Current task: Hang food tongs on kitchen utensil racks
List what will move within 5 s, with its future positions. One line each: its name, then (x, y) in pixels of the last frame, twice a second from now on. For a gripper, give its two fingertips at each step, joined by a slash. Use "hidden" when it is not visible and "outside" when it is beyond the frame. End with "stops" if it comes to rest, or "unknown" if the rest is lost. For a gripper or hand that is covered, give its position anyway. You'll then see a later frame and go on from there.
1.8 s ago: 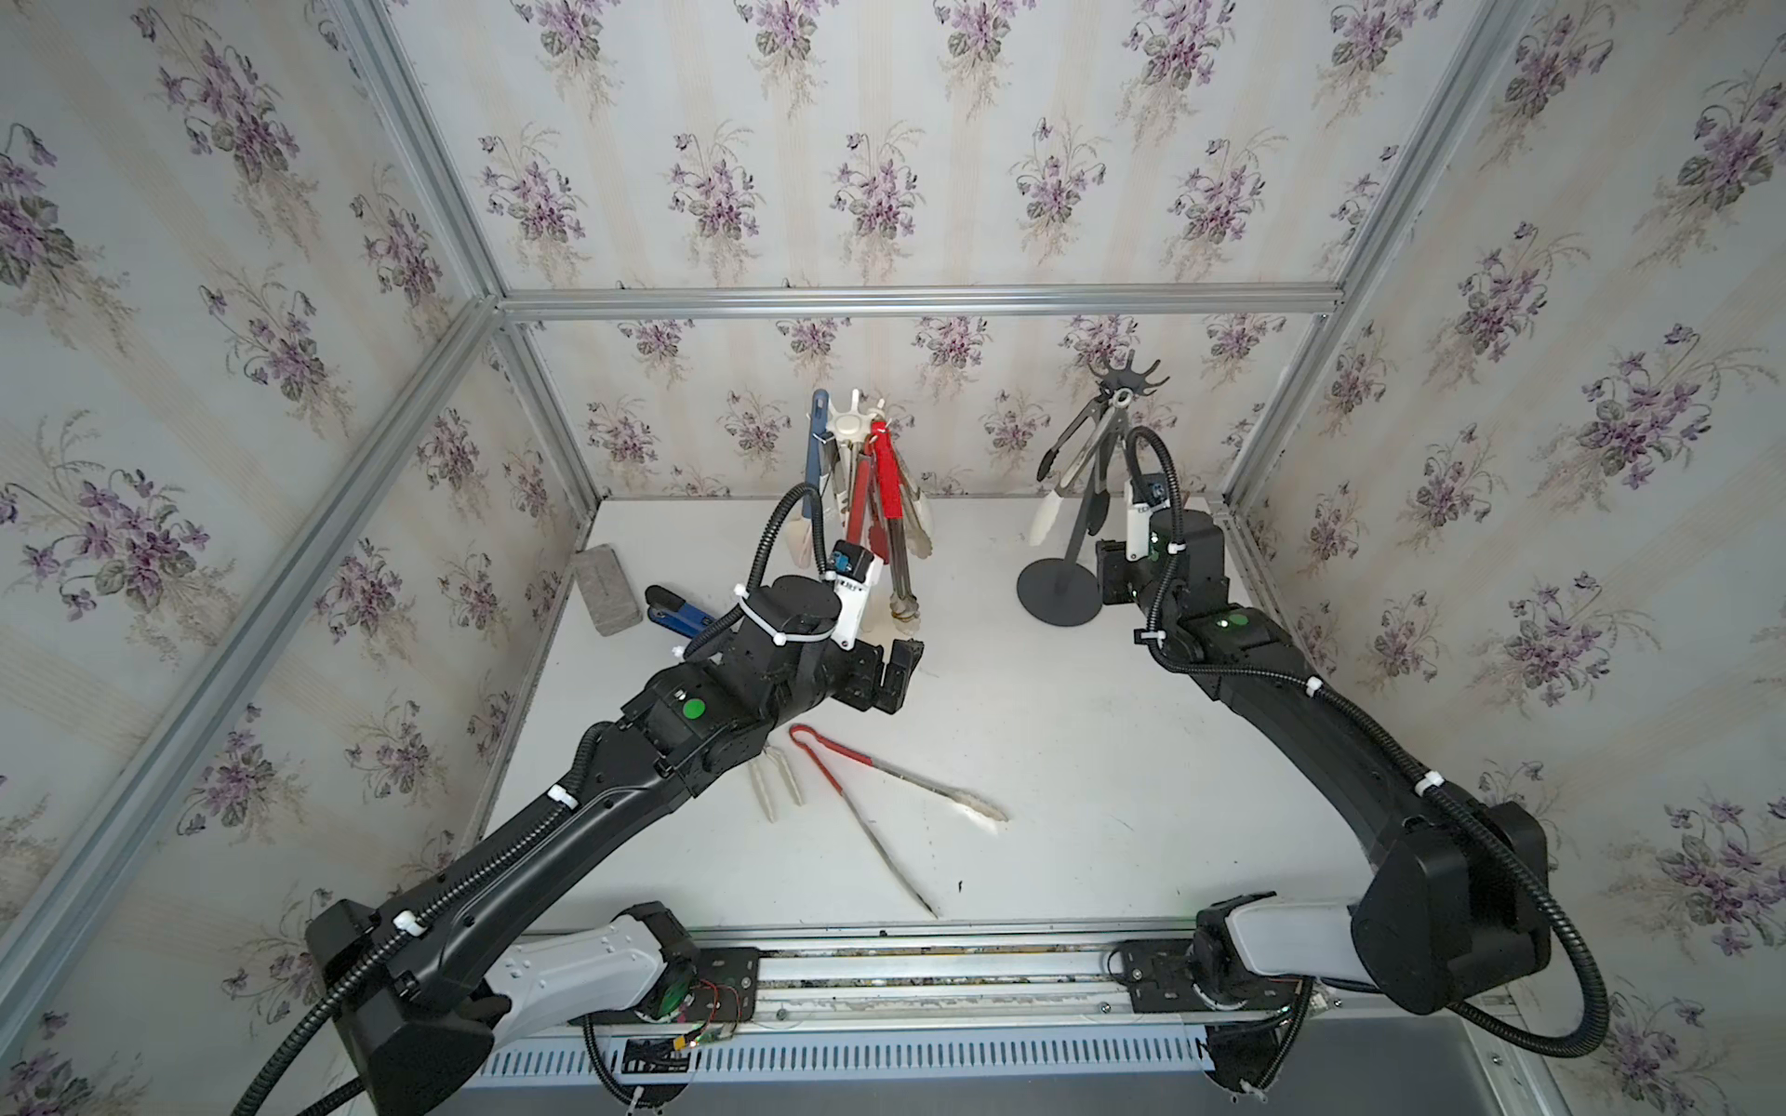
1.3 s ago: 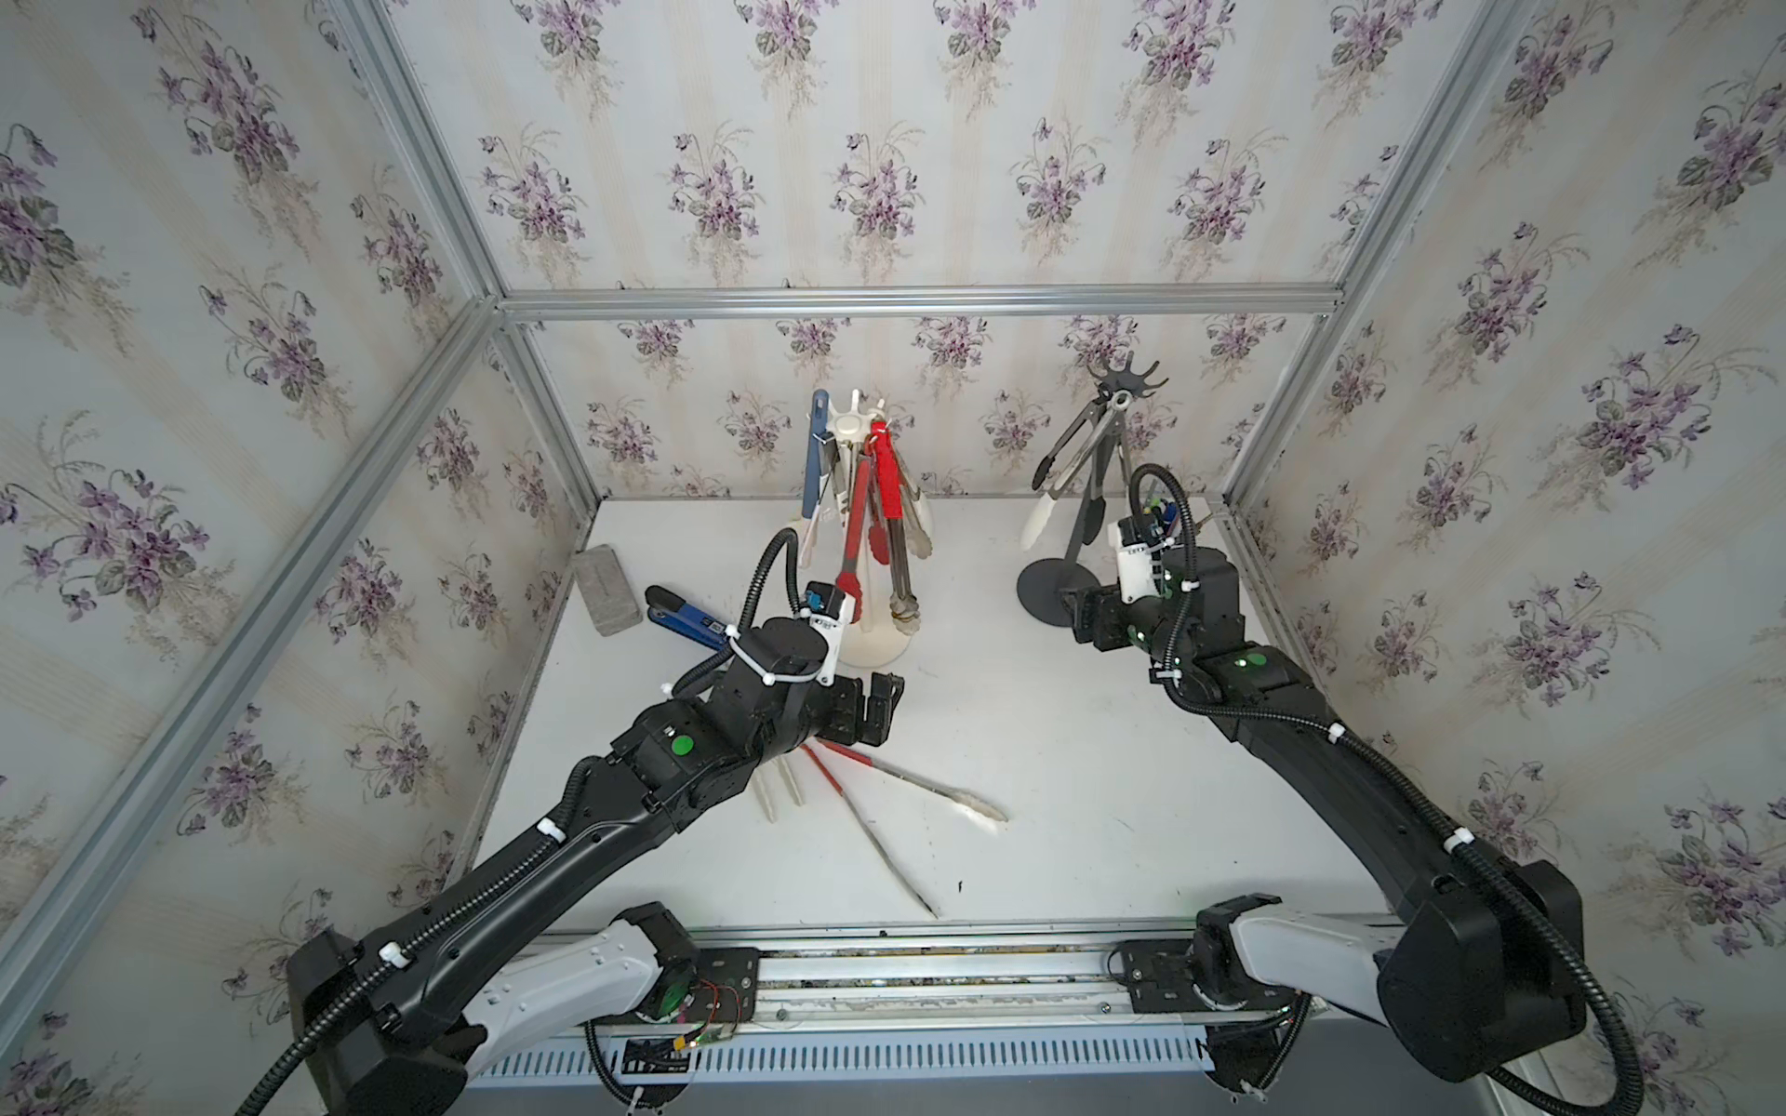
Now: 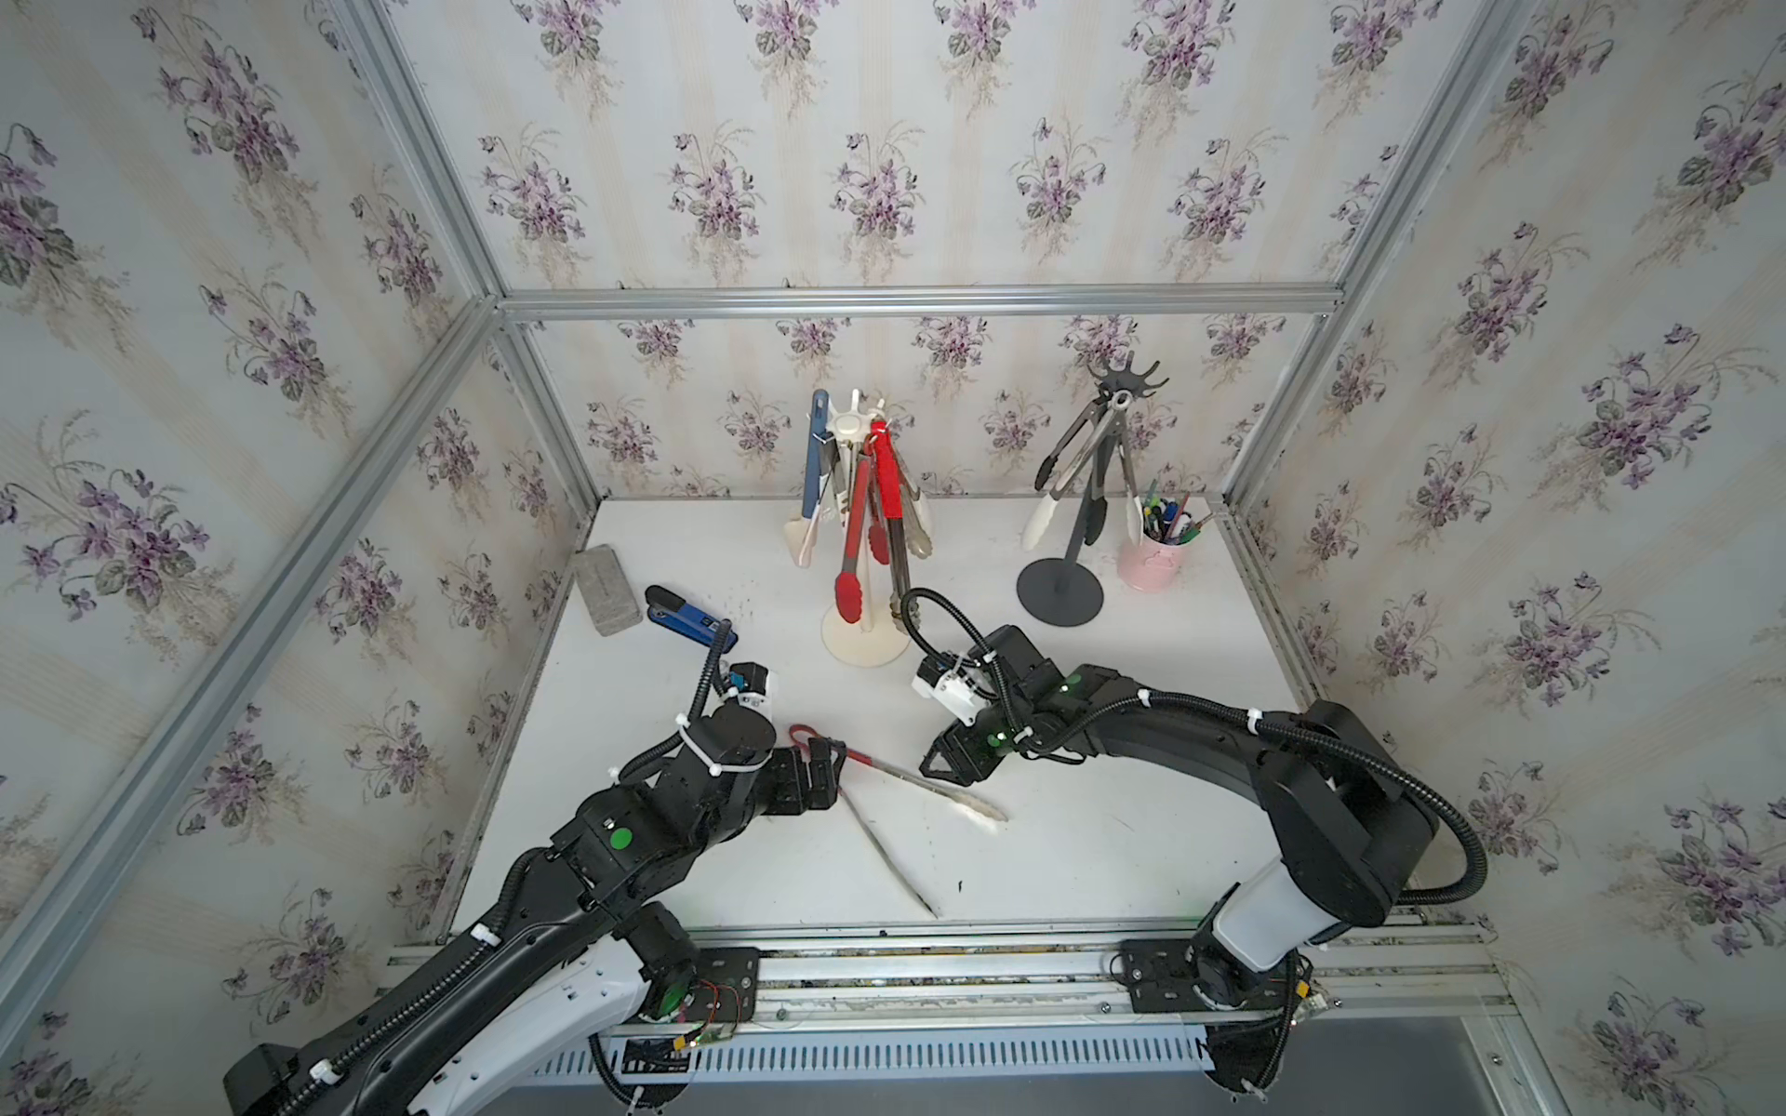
red-handled steel tongs: (882, 798) (882, 798) (882, 798) (891, 786) (900, 775) (944, 749) (1020, 677) (1049, 617) (1063, 563) (1097, 514) (1139, 492)
robot's right gripper: (925, 769)/(948, 745) (923, 782)/(938, 764) (920, 788)/(931, 774) (924, 783)/(927, 780) (938, 769)/(939, 768) (984, 757)/(985, 755) (1062, 692)/(1064, 691) (1082, 646)/(1085, 646) (1093, 601)/(1095, 600) (1126, 551)/(1129, 550) (1171, 539)/(1174, 538)

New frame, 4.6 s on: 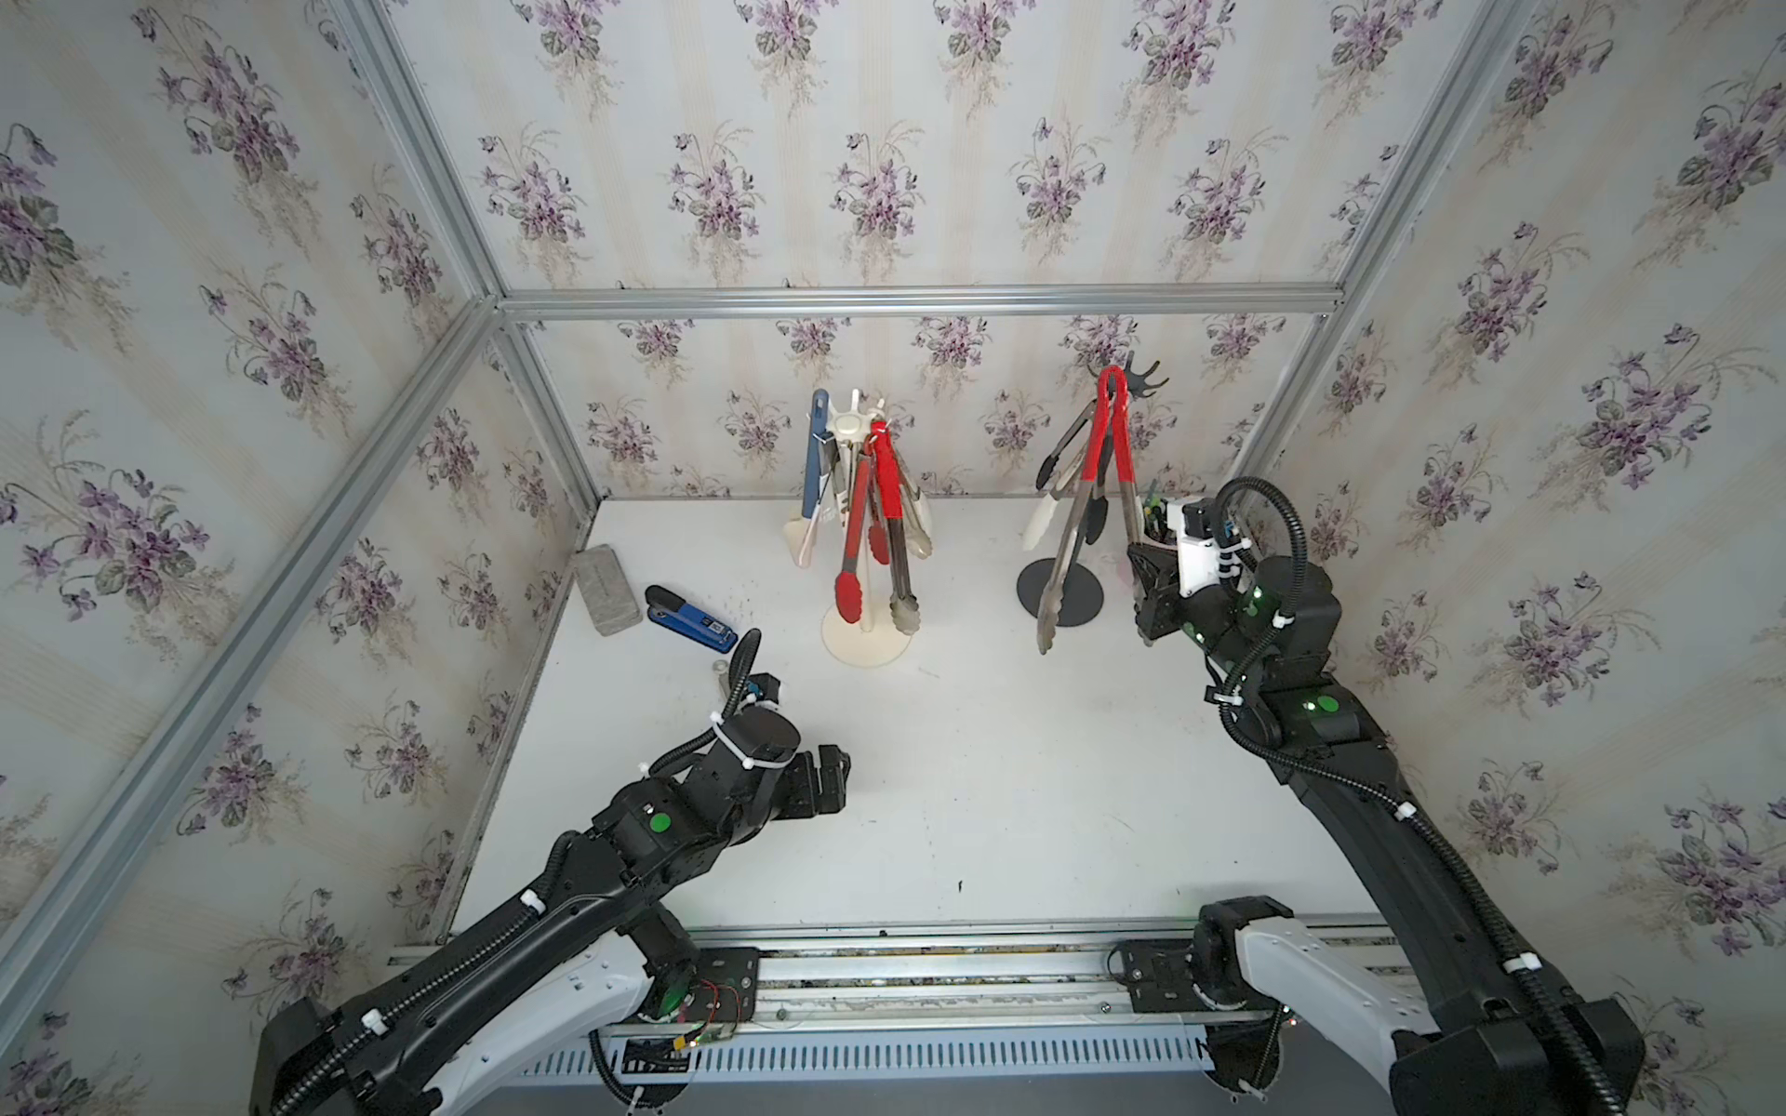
red-handled steel tongs: (1105, 505) (1147, 488) (1140, 498) (1132, 506) (1128, 512) (1121, 500) stops
robot's left gripper: (775, 767)/(847, 762) (774, 770)/(846, 765) (772, 771)/(844, 765) (771, 772)/(843, 766) (771, 772)/(843, 765) (770, 773)/(842, 765) (764, 777)/(837, 762) (736, 796)/(807, 767) (721, 814)/(788, 782) (728, 812)/(772, 793) (743, 807)/(763, 799)
robot's right gripper: (1134, 548)/(1136, 547) (1172, 540)/(1175, 539) (1165, 545)/(1167, 544) (1157, 550)/(1159, 549) (1154, 557)/(1156, 556) (1147, 560)/(1159, 558) (1134, 561)/(1183, 553) (1129, 563)/(1191, 553) (1118, 580)/(1178, 569) (1112, 589)/(1170, 576) (1110, 593)/(1167, 580)

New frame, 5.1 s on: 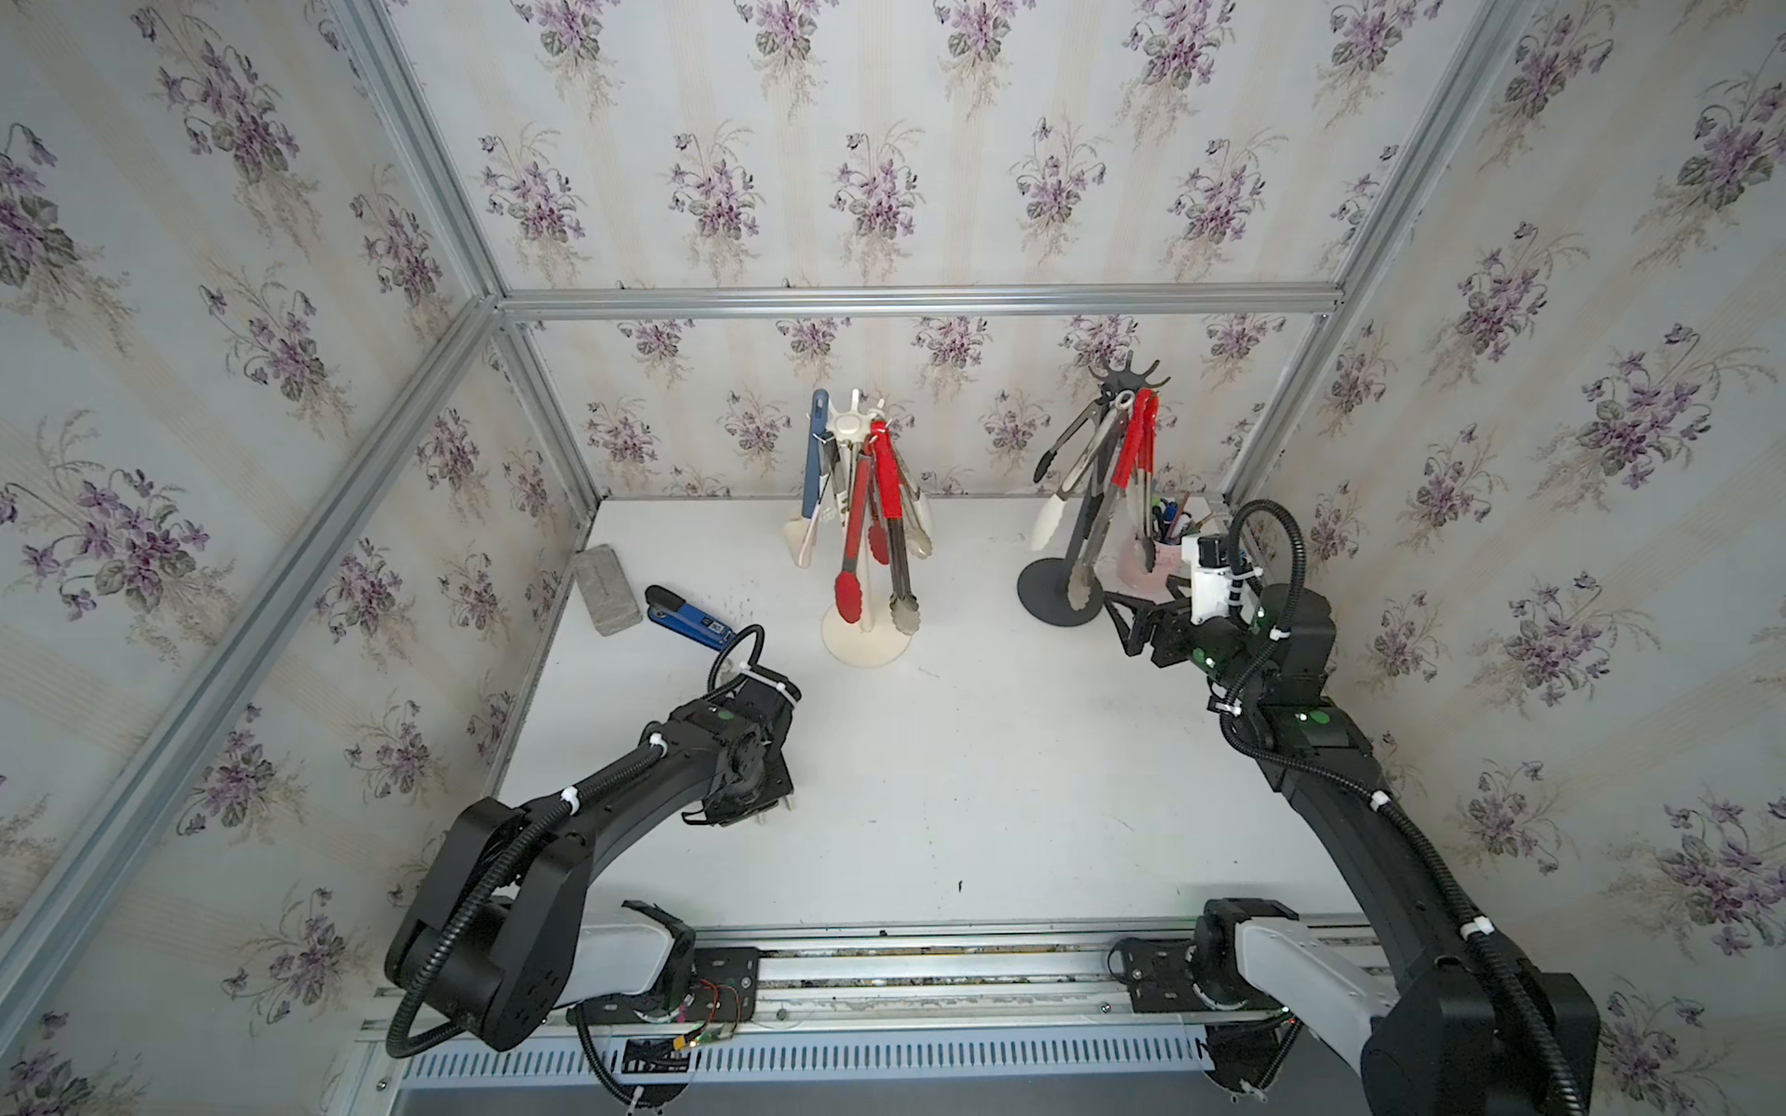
cream tongs with hanging ring: (754, 737) (748, 728) (711, 605) (714, 551) (798, 525) (899, 541) (954, 543) (1001, 542) (1033, 536) (1047, 526) (1059, 517)
robot's left gripper: (748, 805)/(760, 800) (749, 790)/(754, 788) (710, 694)/(715, 692) (705, 643)/(711, 643) (789, 610)/(794, 612) (872, 622)/(876, 625) (936, 623)/(940, 627) (976, 619)/(980, 623) (1007, 613)/(1011, 616) (1023, 606)/(1027, 609) (1035, 604)/(1038, 607)
robot's right gripper: (1109, 595)/(1166, 582) (1102, 600)/(1158, 586) (1093, 600)/(1146, 584) (1090, 598)/(1142, 581) (1079, 596)/(1117, 576) (1057, 590)/(1073, 566) (1051, 588)/(1055, 567) (1041, 597)/(1040, 575) stops

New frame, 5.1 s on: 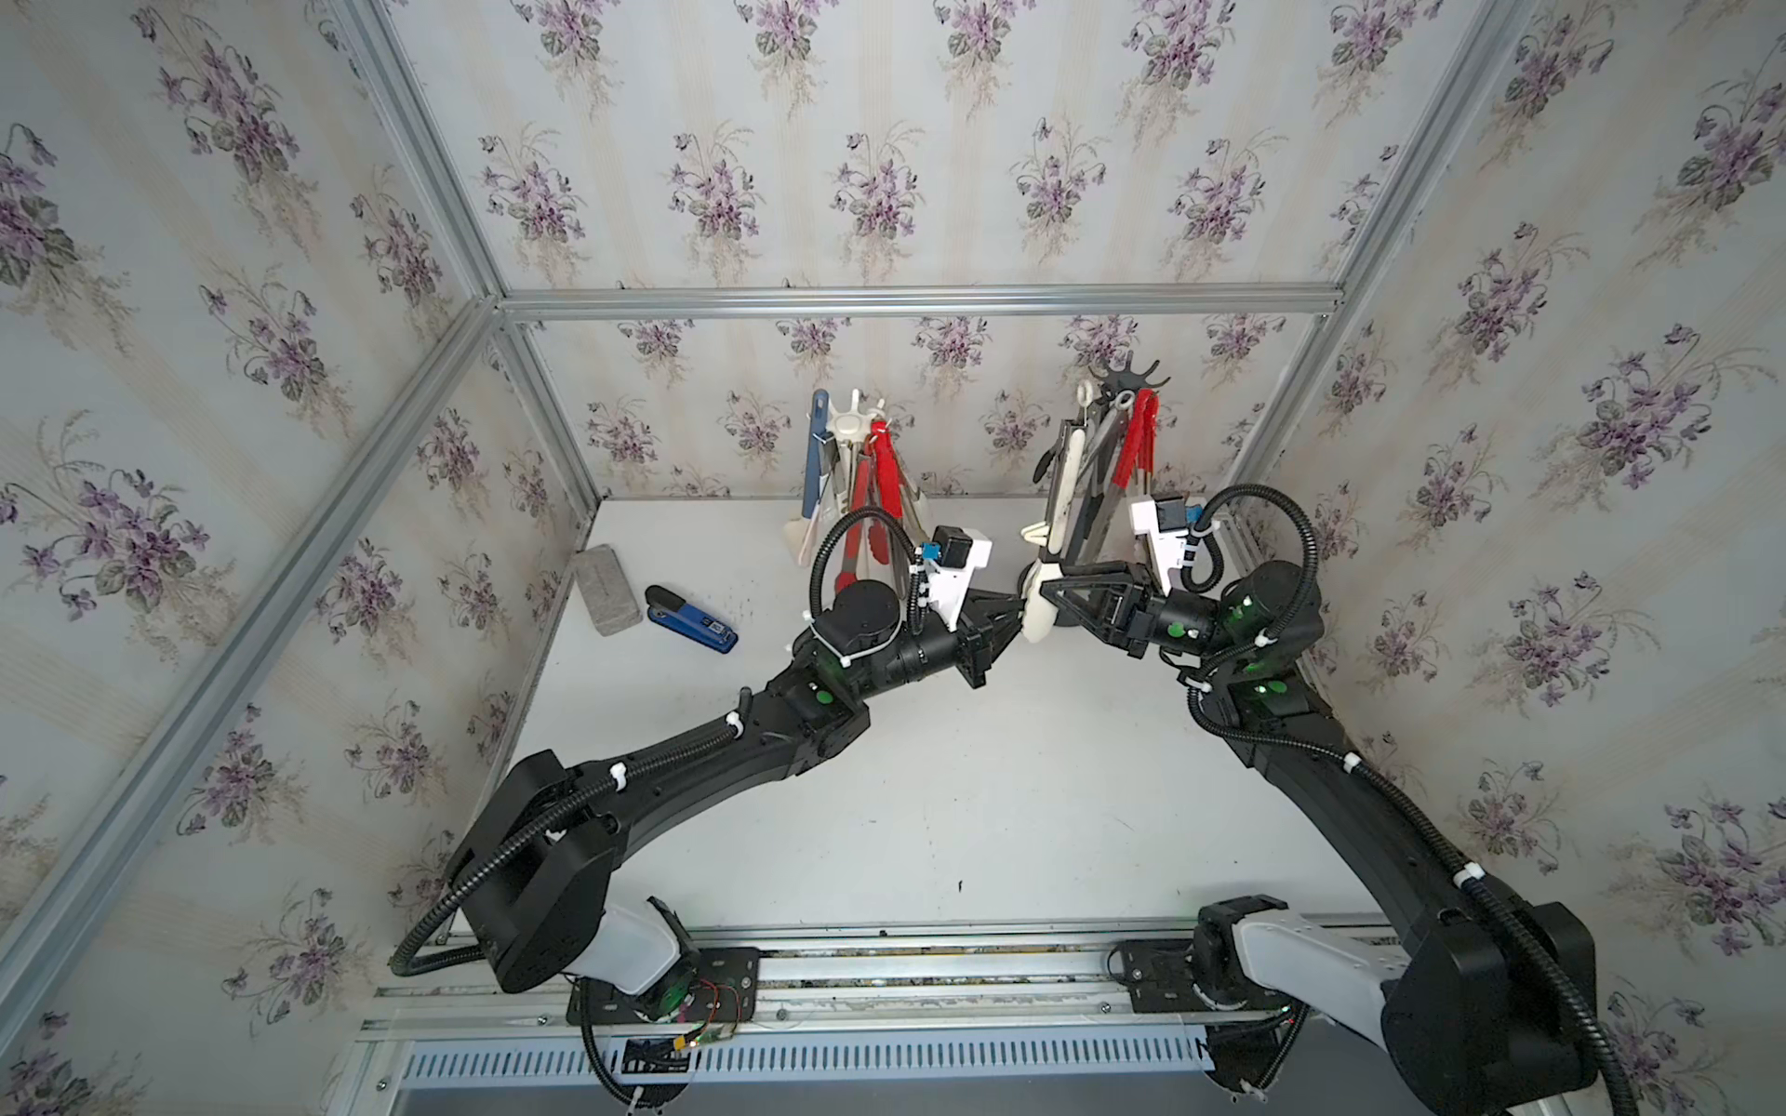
cream tongs with hanging ring: (1061, 516) (1010, 533) (1010, 533) (1029, 520) (1047, 619) (1057, 692) (1055, 709) stops
robot's left gripper: (1036, 603)/(1039, 606) (1027, 589)/(1054, 610) (1011, 583)/(1052, 613) (989, 573)/(1045, 619) (940, 579)/(1000, 635) (901, 585)/(968, 640) (890, 591)/(958, 643) (883, 592)/(954, 641) (874, 596)/(945, 644) stops
robot's right gripper: (1042, 587)/(1042, 578) (1044, 579)/(1044, 577) (1045, 579)/(1045, 578) (1059, 562)/(1060, 561) (1062, 647)/(1064, 647) (1057, 722)/(1059, 722) (1055, 719)/(1075, 719) (1048, 708)/(1070, 710) (1036, 697)/(1055, 697) (1064, 718)/(1087, 719) (1069, 735)/(1082, 735)

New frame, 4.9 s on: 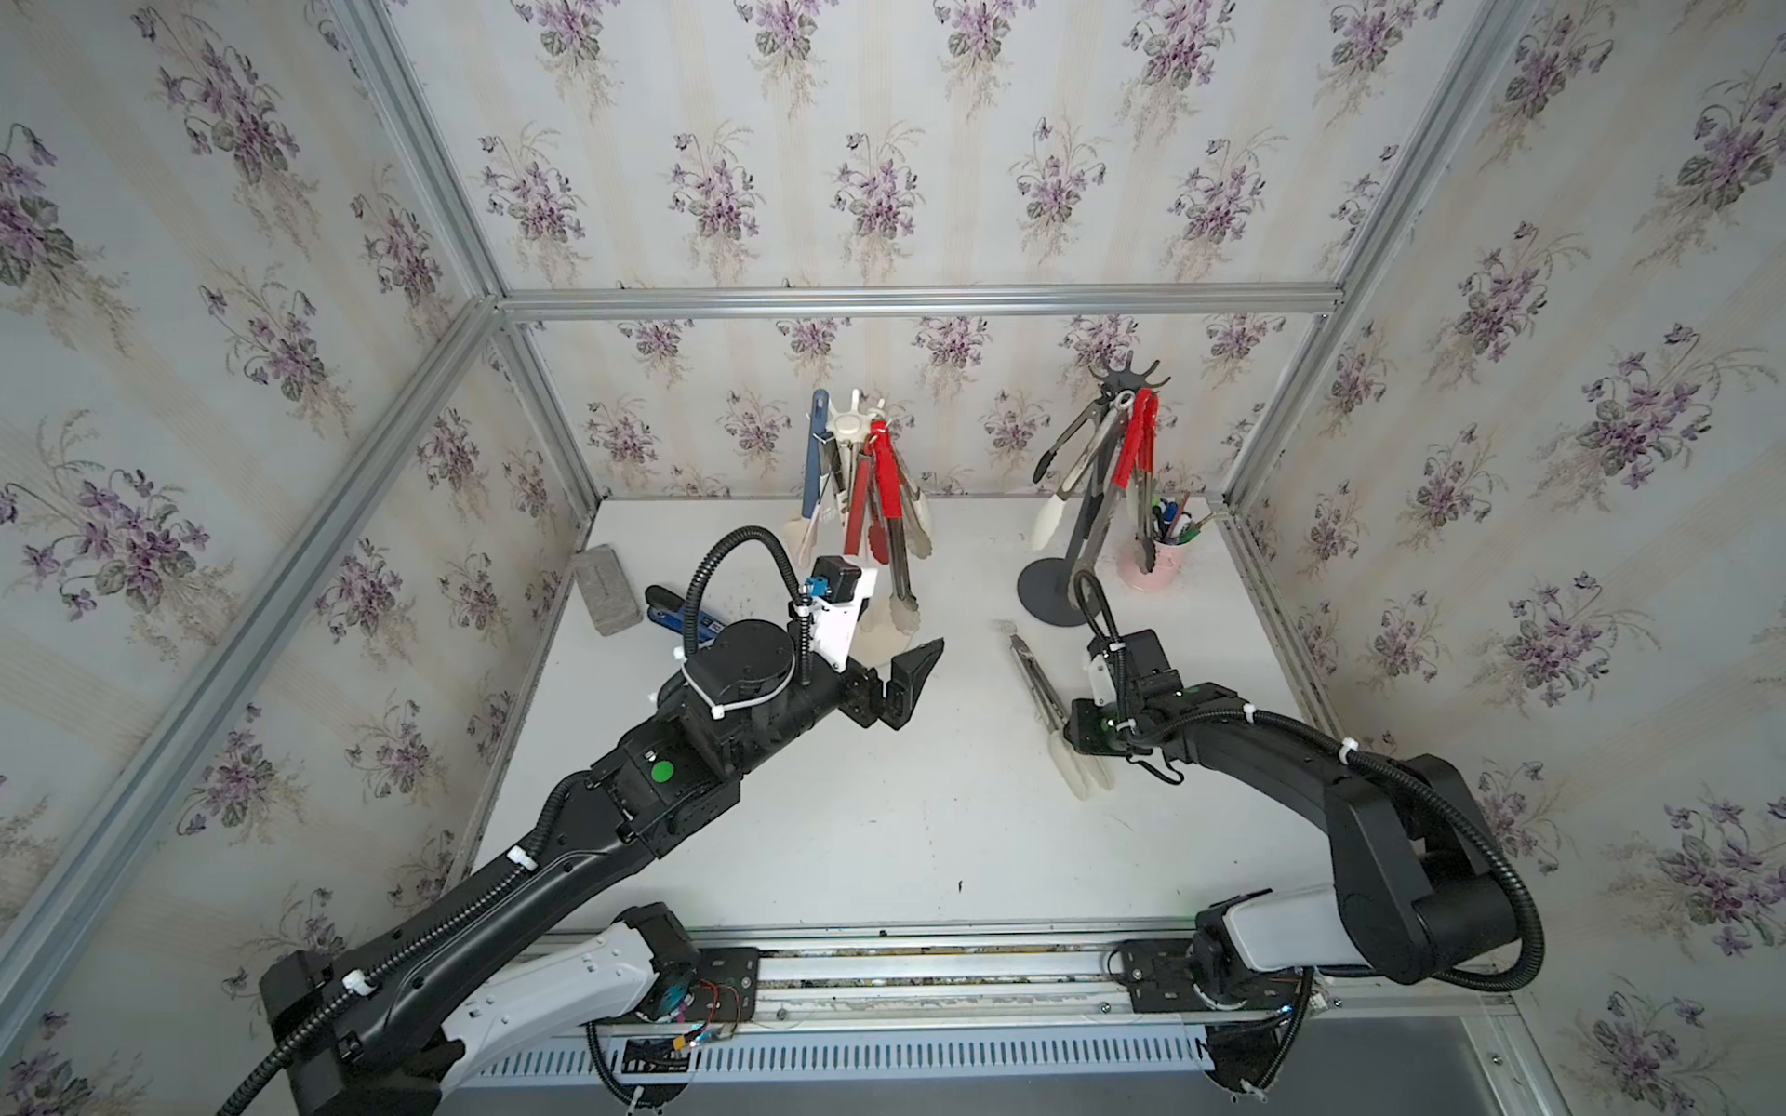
cream tongs with hanging ring: (1055, 714) (1069, 681) (1058, 664) (1069, 614) (1120, 551) (1172, 488) (1167, 484) (1144, 494) (1127, 501) stops
robot's right gripper: (1067, 733)/(1085, 734) (1075, 712)/(1079, 712) (1067, 687)/(1070, 685) (1052, 663)/(1054, 660) (1116, 570)/(1119, 567) (1176, 531)/(1180, 530) (1173, 522)/(1176, 521) (1150, 530)/(1154, 529) (1135, 535)/(1139, 534) (1127, 539)/(1130, 538) (1122, 542)/(1125, 541)

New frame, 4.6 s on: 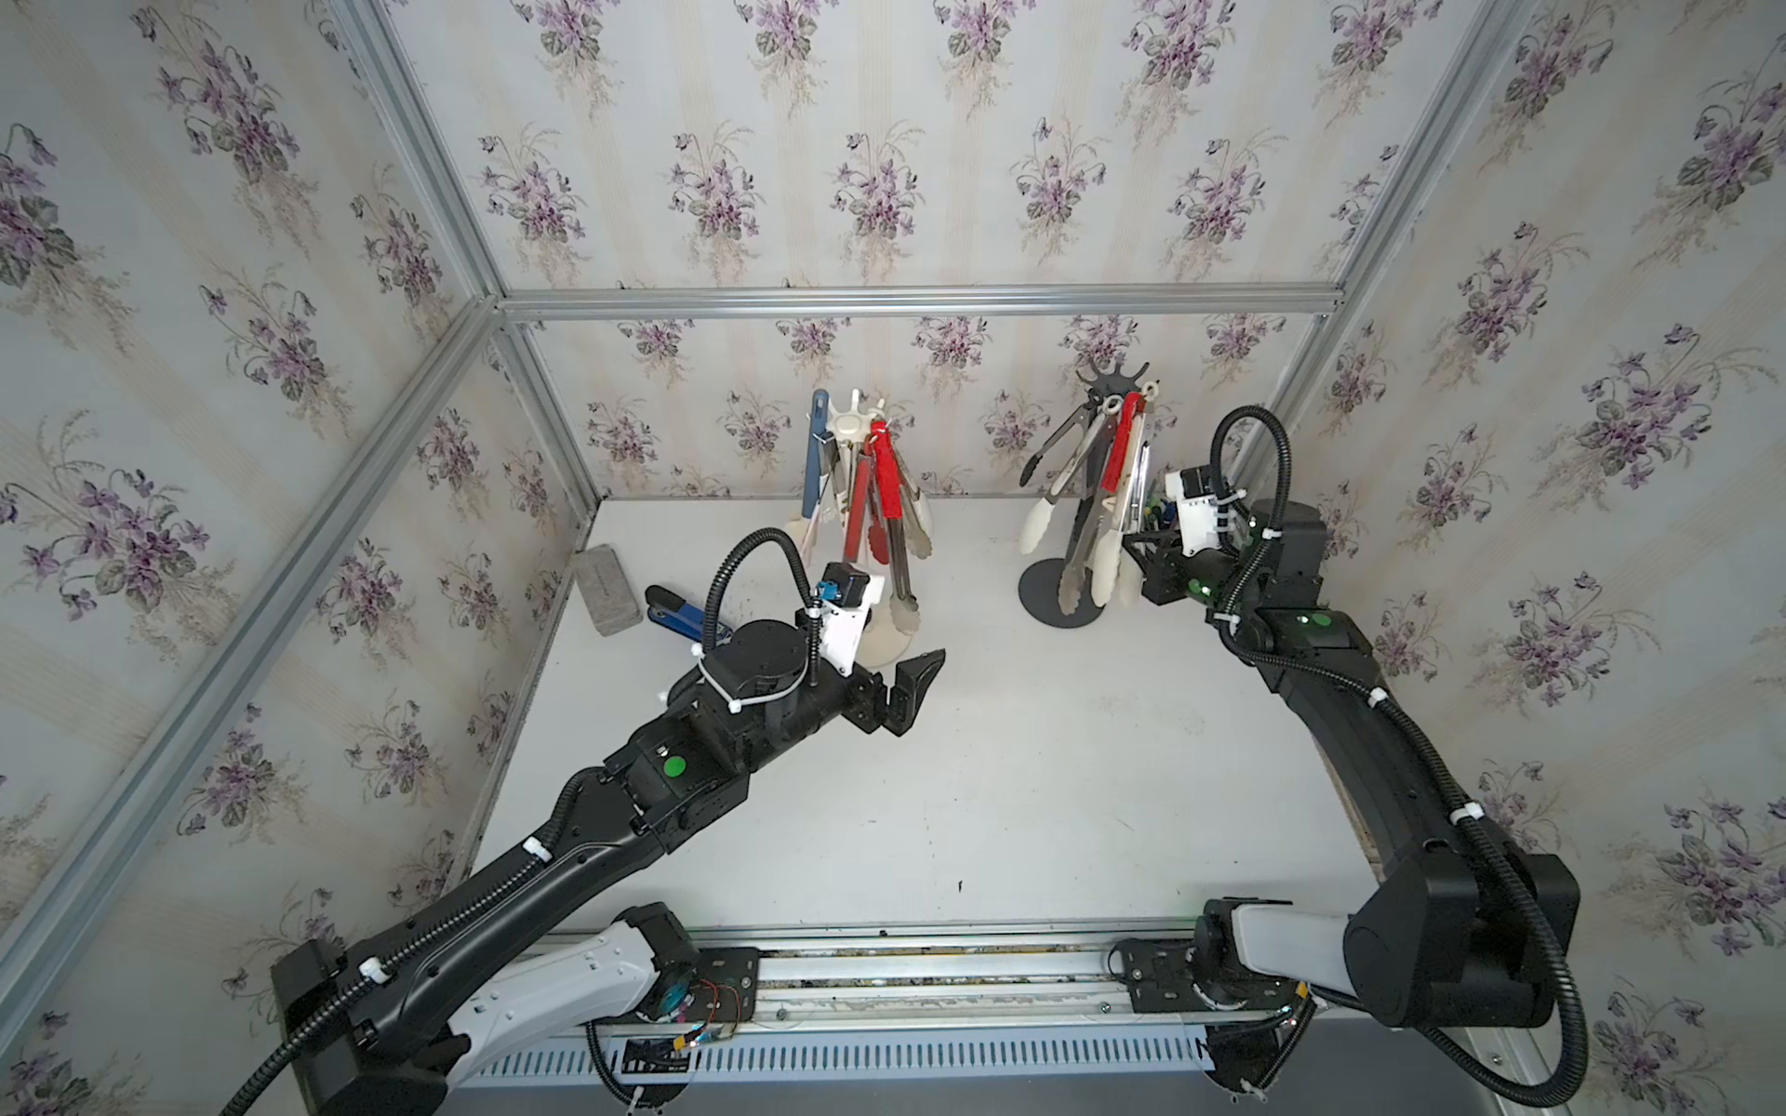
cream tongs with hanging ring: (1122, 505) (1126, 508) (1133, 511) (1148, 513) (1155, 523) (1167, 532) (1177, 525) (1164, 512) (1150, 511) stops
robot's right gripper: (1126, 539)/(1130, 538) (1123, 542)/(1126, 541) (1141, 542)/(1144, 542) (1154, 544)/(1158, 543) (1161, 558)/(1164, 556) (1165, 581)/(1168, 580) (1162, 554)/(1164, 553) (1154, 546)/(1155, 544) stops

